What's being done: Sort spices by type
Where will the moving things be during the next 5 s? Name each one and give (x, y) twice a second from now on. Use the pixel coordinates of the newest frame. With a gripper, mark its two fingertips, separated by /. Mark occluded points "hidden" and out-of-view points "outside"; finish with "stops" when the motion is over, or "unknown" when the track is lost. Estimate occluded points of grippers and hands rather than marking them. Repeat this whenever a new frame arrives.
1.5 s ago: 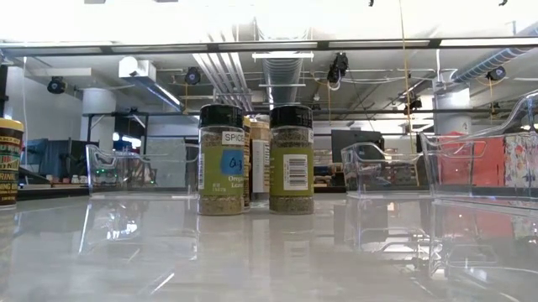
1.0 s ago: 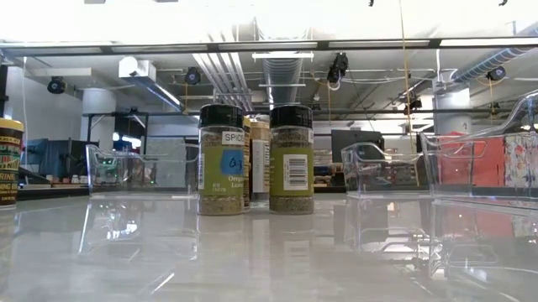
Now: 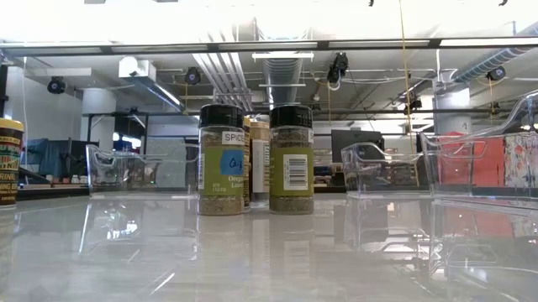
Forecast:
robot's right gripper: outside outside outside outside outside outside outside outside outside outside (280, 20)/(304, 43)

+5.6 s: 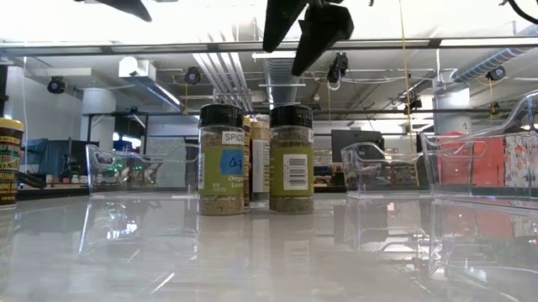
thyme jar with green label and black cap: (292, 159) (292, 159) (292, 159) (292, 159) (293, 159) (293, 144) (289, 105) (309, 79) (357, 86) (393, 91) (383, 96)
robot's left gripper: (151, 22)/(161, 0) (134, 43)/(130, 47) (126, 50)/(119, 58) (128, 41)/(125, 41) (135, 38)/(133, 36) (139, 39)/(138, 36) (133, 43)/(128, 37) (137, 21)/(134, 6) outside outside outside
robot's right gripper: (271, 53)/(297, 74) (260, 72)/(309, 94) (270, 84)/(329, 101) (267, 113)/(329, 126) (268, 132)/(326, 142) (279, 137)/(315, 142) (269, 96)/(299, 107) (342, 41)/(307, 53) (393, 48)/(334, 57) (446, 57)/(378, 66) (419, 62)/(350, 67)

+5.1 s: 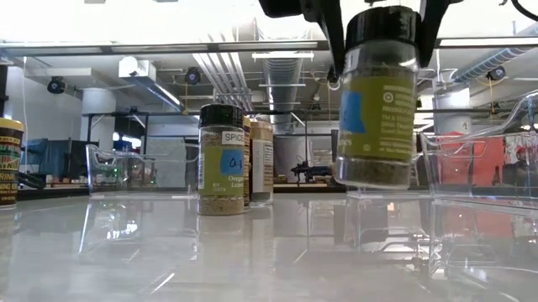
thyme jar with green label and black cap: (379, 98) (391, 118) (412, 136) (417, 133) (424, 138) (424, 138) (424, 138) (424, 138) (424, 138) (424, 138) (415, 116)
robot's right gripper: (420, 67)/(350, 72) (434, 80)/(360, 89) (453, 99)/(379, 105) (463, 90)/(376, 99) (495, 23)/(355, 50) outside/(394, 21) outside/(402, 33) outside/(388, 57) (426, 46)/(409, 95) (416, 93)/(403, 117) (408, 99)/(395, 114)

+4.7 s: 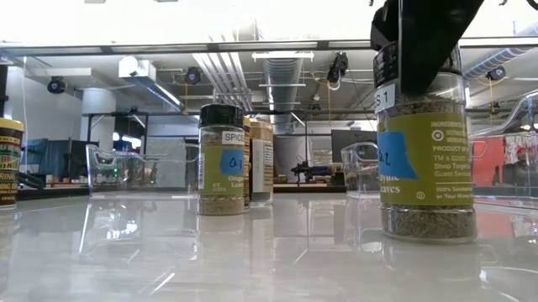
thyme jar with green label and black cap: (424, 138) (409, 101) (365, 45) (354, 8) (394, 6) (425, 6) (458, 10) (472, 13) (506, 65) (533, 107) hidden
robot's right gripper: (413, 97)/(402, 116) (401, 70)/(384, 90) outside/(338, 9) outside outside outside outside outside outside/(519, 38) outside/(536, 88) outside

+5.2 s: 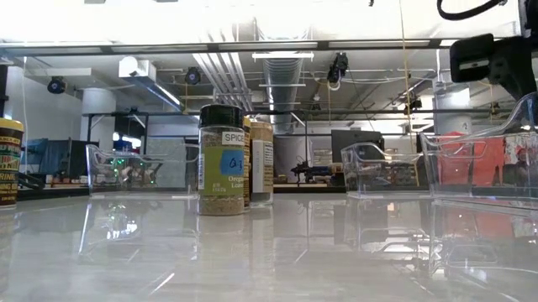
robot's left gripper: outside outside outside outside outside outside outside outside outside (151, 36)/(153, 15) (158, 64)/(164, 48)
robot's right gripper: outside outside outside outside outside/(524, 100) outside/(503, 65) outside/(427, 17) outside/(354, 10) (277, 5)/(285, 31) (237, 14)/(254, 35) (253, 44)/(261, 58)

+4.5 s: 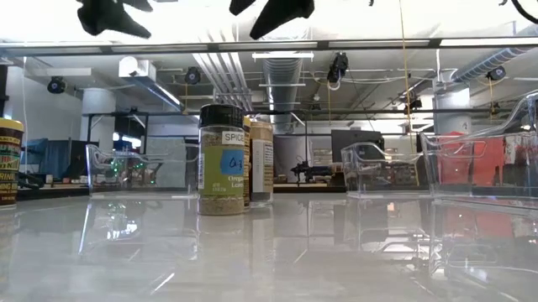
oregano jar with green label and black cap: (221, 159) (221, 159) (221, 159) (221, 159) (221, 159) (217, 159) (213, 158) (257, 125) (334, 70) (412, 16) (491, 23)
robot's left gripper: (151, 36)/(153, 15) (158, 64)/(164, 48) (155, 55)/(157, 36) (136, 61)/(139, 40) (131, 68)/(136, 49) (129, 71)/(133, 54) (130, 70)/(136, 54) (133, 69)/(139, 54) (142, 60)/(143, 43) (164, 36)/(168, 12) (175, 15)/outside
robot's right gripper: (237, 14)/(254, 35) (253, 44)/(261, 58) (268, 12)/(242, 37) (246, 42)/(211, 62) (242, 91)/(203, 97) (245, 120)/(207, 124) (239, 127)/(213, 129) (206, 33)/(192, 49) outside outside outside

